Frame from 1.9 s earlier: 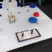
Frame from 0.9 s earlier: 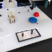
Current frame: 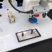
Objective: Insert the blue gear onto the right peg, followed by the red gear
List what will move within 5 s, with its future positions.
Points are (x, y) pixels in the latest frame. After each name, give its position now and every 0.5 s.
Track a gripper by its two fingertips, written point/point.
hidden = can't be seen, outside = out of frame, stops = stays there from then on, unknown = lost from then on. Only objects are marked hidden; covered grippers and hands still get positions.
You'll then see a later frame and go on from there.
blue gear: (33, 20) (33, 20) (33, 20) (33, 20) (34, 20) (36, 19) (38, 17) (40, 17) (40, 20) (37, 24) (35, 28)
robot gripper: (32, 19)/(43, 17) (30, 22)/(41, 20) (30, 22)/(41, 20) (30, 21)/(40, 19) (31, 21)/(39, 20) (32, 20)/(40, 19) (34, 19)/(42, 17) (35, 19)/(44, 17) (35, 21)/(45, 20) (32, 26)/(42, 24) (30, 30)/(40, 28)

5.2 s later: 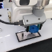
blue gear: (34, 29) (33, 29) (33, 28) (33, 29) (33, 29) (33, 30) (33, 31) (32, 33) stops
robot gripper: (29, 31)/(39, 29) (28, 32)/(39, 29) (28, 30)/(39, 28) (28, 31)/(38, 29) (28, 32)/(38, 29) (28, 32)/(38, 30) (28, 33)/(38, 31) (28, 35)/(37, 33) (27, 34)/(38, 32) (27, 29)/(40, 26) (26, 23)/(40, 20)

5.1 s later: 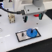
red gear: (36, 14) (36, 14) (36, 14) (36, 14) (36, 14) (36, 14) (37, 14) (39, 12) (41, 10) (41, 8) (40, 9)
robot gripper: (26, 21)/(40, 19) (27, 17)/(39, 15) (30, 14)/(41, 12) (33, 13)/(43, 11) (34, 15)/(44, 13) (34, 16)/(43, 14) (36, 16)/(42, 15) (38, 14)/(42, 13) (39, 12)/(43, 11) (39, 10)/(44, 9) (38, 11)/(44, 10)

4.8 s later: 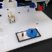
red gear: (40, 8) (40, 9) (41, 12) (40, 18) (38, 24) (36, 27) (35, 28) (35, 28) (34, 29) (34, 29) (35, 29)
robot gripper: (38, 10)/(43, 9) (38, 11)/(44, 10) (38, 14)/(44, 13) (37, 20)/(44, 19) (34, 27)/(42, 25) (33, 30)/(40, 28) (32, 31)/(38, 29) (31, 31)/(38, 30) (31, 32)/(38, 30) (31, 32)/(38, 30) (32, 32)/(39, 30)

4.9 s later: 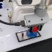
red gear: (35, 29) (34, 29) (34, 29) (34, 29) (34, 29) (34, 30) (34, 30) (34, 30) (33, 31) (33, 32) (33, 32)
robot gripper: (32, 32)/(39, 30) (31, 32)/(38, 30) (31, 32)/(38, 30) (31, 32)/(38, 30) (31, 32)/(38, 31) (31, 32)/(38, 31) (31, 33)/(38, 31) (31, 33)/(38, 31) (30, 34)/(37, 32) (30, 35)/(37, 33) (30, 35)/(37, 33)

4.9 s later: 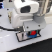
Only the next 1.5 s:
robot gripper: (30, 35)/(37, 33) (30, 35)/(37, 33) (28, 36)/(39, 33) (26, 36)/(41, 33)

